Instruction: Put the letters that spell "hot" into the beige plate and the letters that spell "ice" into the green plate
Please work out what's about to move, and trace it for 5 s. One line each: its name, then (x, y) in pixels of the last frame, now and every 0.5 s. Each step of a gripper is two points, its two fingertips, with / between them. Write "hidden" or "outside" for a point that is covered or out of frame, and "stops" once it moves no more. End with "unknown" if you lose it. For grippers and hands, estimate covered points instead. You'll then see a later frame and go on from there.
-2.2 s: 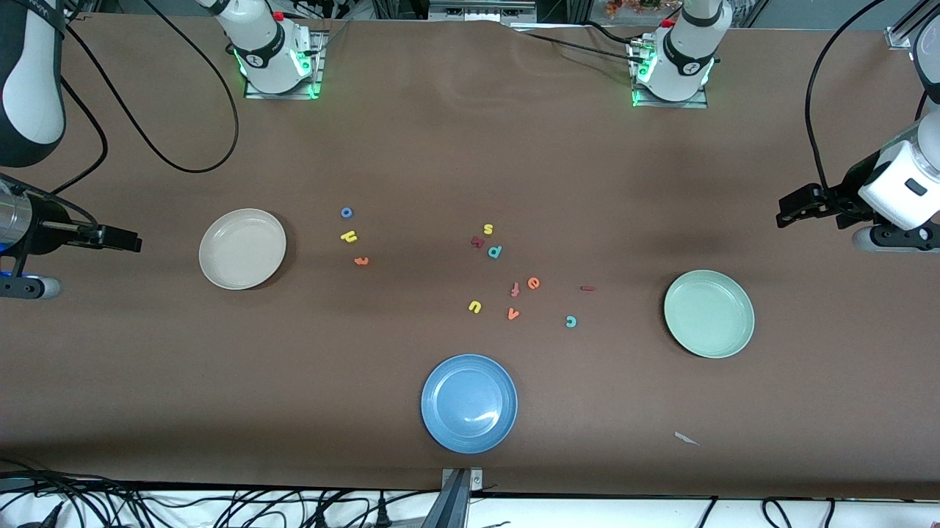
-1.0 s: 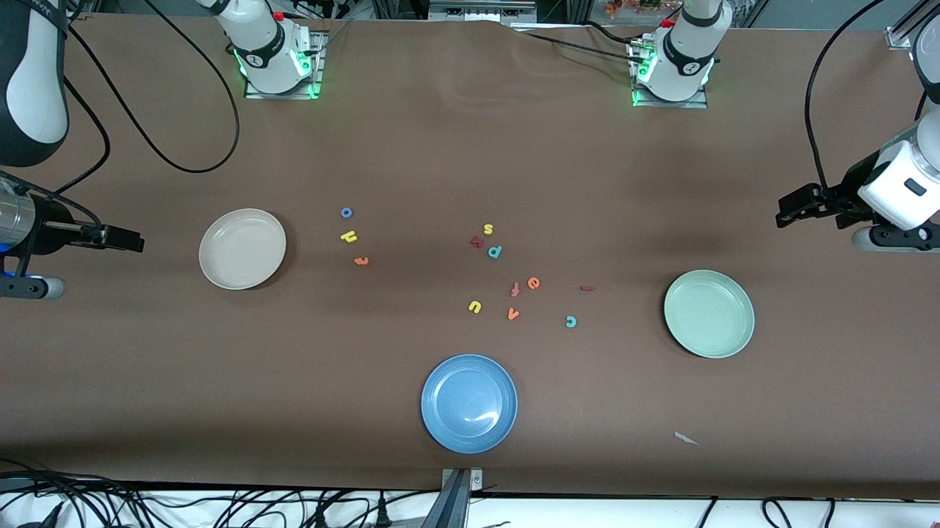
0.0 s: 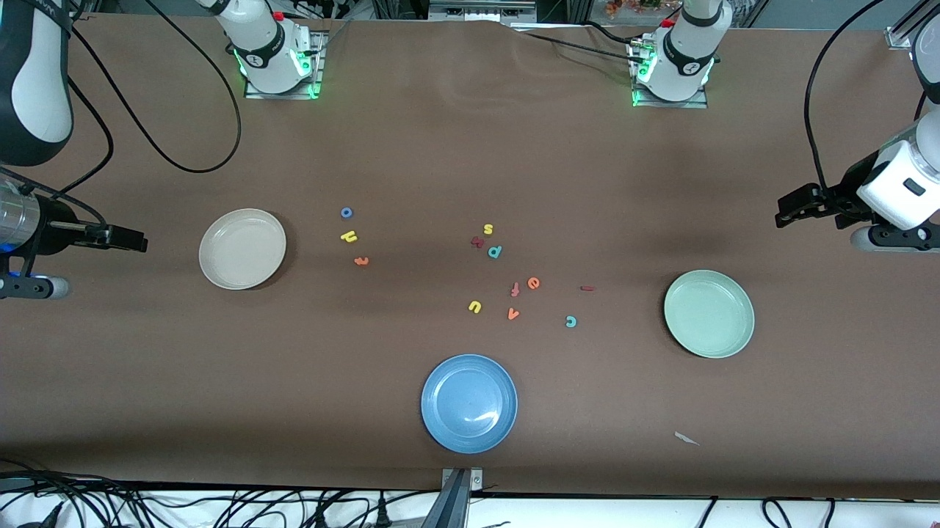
robot's left gripper: (779, 221)/(834, 223) (779, 221)/(834, 223) (778, 221)/(833, 223) (771, 221)/(826, 223) (749, 227)/(803, 230) (657, 257)/(706, 258) (581, 289)/(624, 288) (559, 308)/(599, 308) (555, 316)/(592, 317) (552, 320)/(586, 320) (560, 322)/(582, 322)
robot's right gripper: (90, 242)/(144, 246) (90, 242)/(144, 246) (90, 242)/(144, 246) (92, 242)/(147, 246) (144, 241)/(198, 241) (237, 246)/(285, 250) (288, 237)/(331, 243) (318, 219)/(357, 222) (324, 209)/(358, 212) (330, 209)/(360, 211) (336, 211)/(360, 212)

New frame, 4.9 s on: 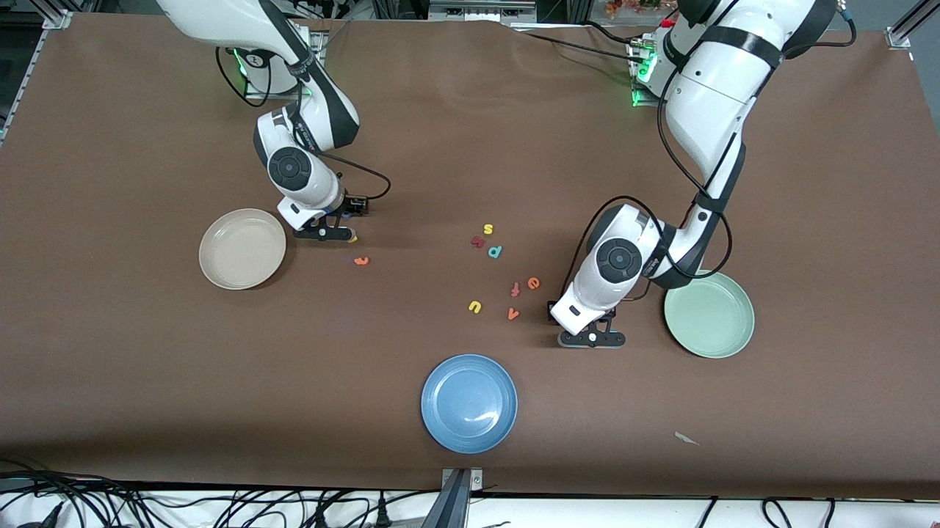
robot's left gripper: (558, 321)/(584, 321) (566, 323)/(576, 324) (571, 325)/(581, 325) (626, 328)/(637, 329) (675, 313)/(686, 315) (686, 310)/(697, 313) (675, 302)/(714, 309) (628, 298)/(666, 288) (584, 308)/(610, 281) (580, 314)/(595, 281) (574, 307)/(586, 276)
robot's right gripper: (335, 210)/(361, 212) (345, 211)/(357, 212) (346, 211)/(356, 211) (307, 211)/(319, 212) (234, 230)/(246, 230) (218, 245)/(229, 244) (213, 246)/(245, 243) (276, 236)/(316, 240) (335, 252)/(373, 252) (343, 261)/(379, 259) (350, 261)/(375, 259)

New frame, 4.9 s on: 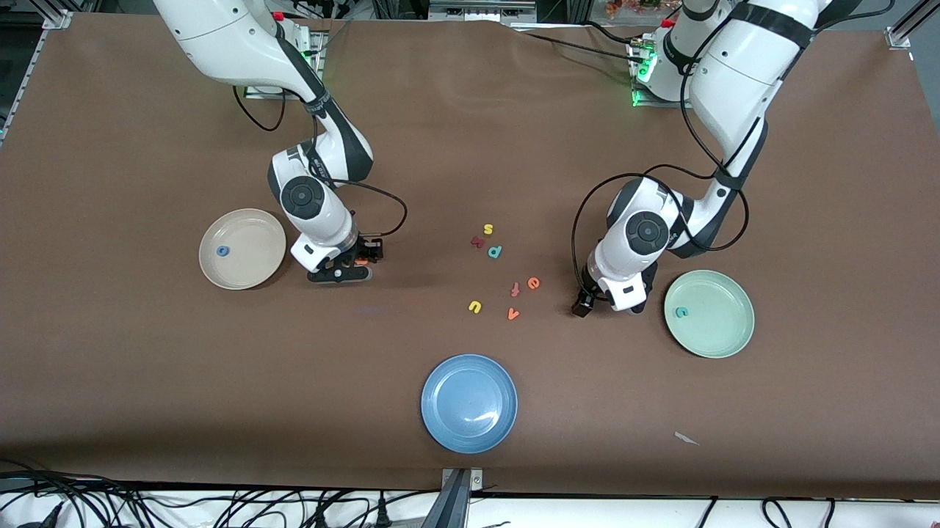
orange letter t: (361, 261) (361, 261) (354, 264) hidden hidden hidden hidden (256, 249) stops
robot's left gripper: (574, 308)/(586, 276) (577, 300)/(585, 278) (579, 297)/(585, 280) (580, 294)/(584, 283) (582, 291)/(584, 285) (582, 289)/(584, 286) (587, 294)/(589, 291) (622, 292)/(625, 290) (697, 302)/(701, 301) (710, 302)/(726, 304) (651, 301)/(693, 303)
robot's right gripper: (349, 261)/(375, 259) (357, 261)/(370, 260) (353, 262)/(367, 261) (271, 258)/(286, 257) (239, 245)/(254, 244) (239, 249)/(269, 247) (300, 230)/(338, 238) (323, 225)/(354, 240) (330, 227)/(357, 241) (339, 230)/(359, 241) (345, 233)/(355, 239)

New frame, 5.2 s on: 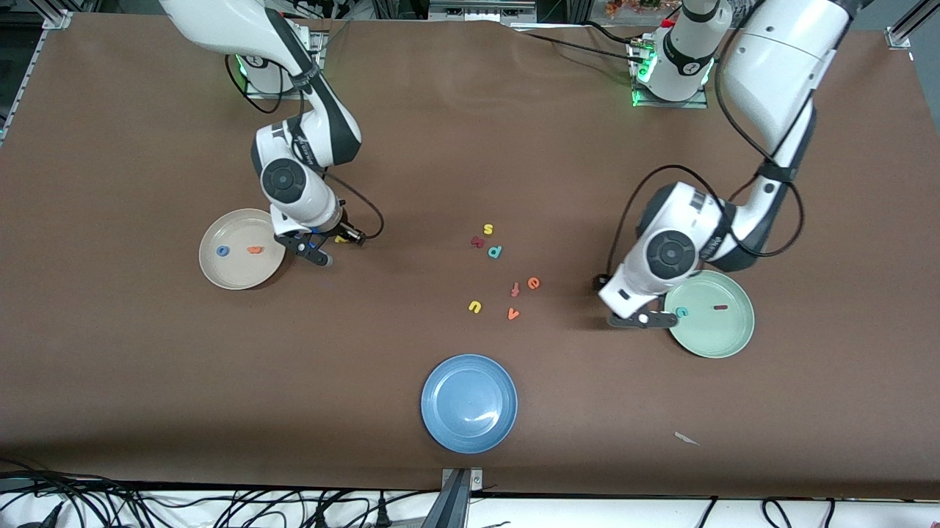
yellow letter h: (341, 238) hidden hidden (241, 229) stops
robot's left gripper: (604, 288)/(645, 288) (540, 274)/(579, 272) (517, 284)/(553, 280) (521, 284)/(554, 281) (524, 278)/(554, 276) (524, 277)/(552, 275) (523, 276)/(548, 274) (522, 282)/(545, 279) (522, 284)/(541, 282) stops
robot's right gripper: (341, 231)/(352, 237) (261, 230)/(275, 234) (240, 227)/(253, 229) (217, 237)/(252, 242) (167, 240)/(214, 245) (134, 235)/(185, 240) (140, 230)/(191, 236) stops

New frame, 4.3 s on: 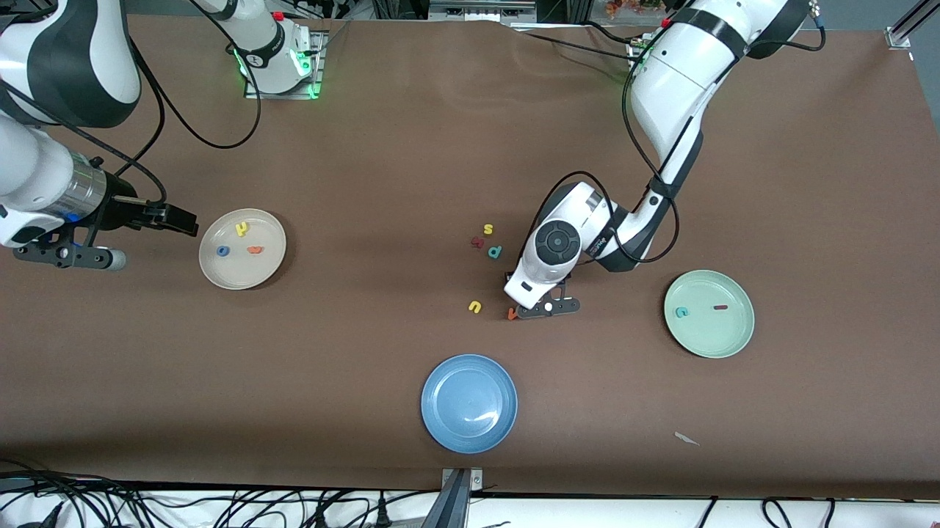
robot's left gripper: (523, 284)/(540, 282) (525, 284)/(536, 283) (544, 289)/(555, 288) (615, 304)/(627, 305) (680, 312)/(692, 315) (707, 311)/(736, 320) (702, 311)/(745, 320) (706, 296)/(753, 300) (739, 239)/(791, 240) (763, 187)/(821, 188) (765, 184)/(824, 186)

